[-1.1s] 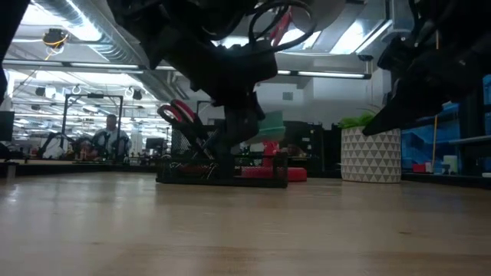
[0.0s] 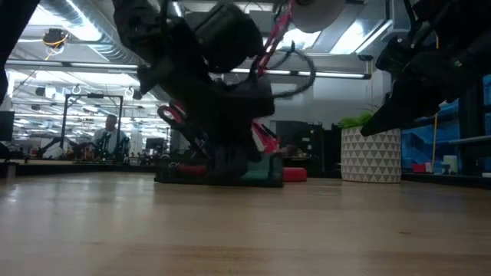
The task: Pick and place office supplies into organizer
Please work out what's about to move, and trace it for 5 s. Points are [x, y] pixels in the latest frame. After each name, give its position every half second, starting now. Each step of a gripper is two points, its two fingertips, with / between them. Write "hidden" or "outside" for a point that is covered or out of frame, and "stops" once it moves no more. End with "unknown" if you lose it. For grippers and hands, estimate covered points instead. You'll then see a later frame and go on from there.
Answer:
robot's left gripper: [257, 155]/[257, 155] [256, 160]/[256, 161] [258, 154]/[259, 163] [261, 150]/[262, 161] [243, 80]/[244, 84] [184, 51]/[184, 50] [150, 57]/[150, 54] [129, 46]/[129, 42] [132, 53]/[130, 48] [133, 80]/[133, 77] [132, 80]/[134, 79]
robot's right gripper: [357, 139]/[356, 142] [357, 139]/[356, 141] [357, 139]/[356, 141] [357, 139]/[356, 141] [356, 137]/[355, 140] [360, 104]/[359, 108] [385, 83]/[382, 89] [393, 64]/[389, 72] [386, 76]/[382, 83] [382, 97]/[379, 102] [382, 100]/[378, 104]

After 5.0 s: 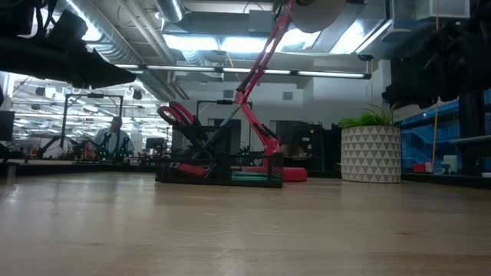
robot's right gripper: [382, 100]/[378, 104] [378, 80]/[375, 84] [385, 63]/[379, 69] [383, 70]/[376, 75] [379, 79]/[374, 82] [370, 89]/[370, 90] stops

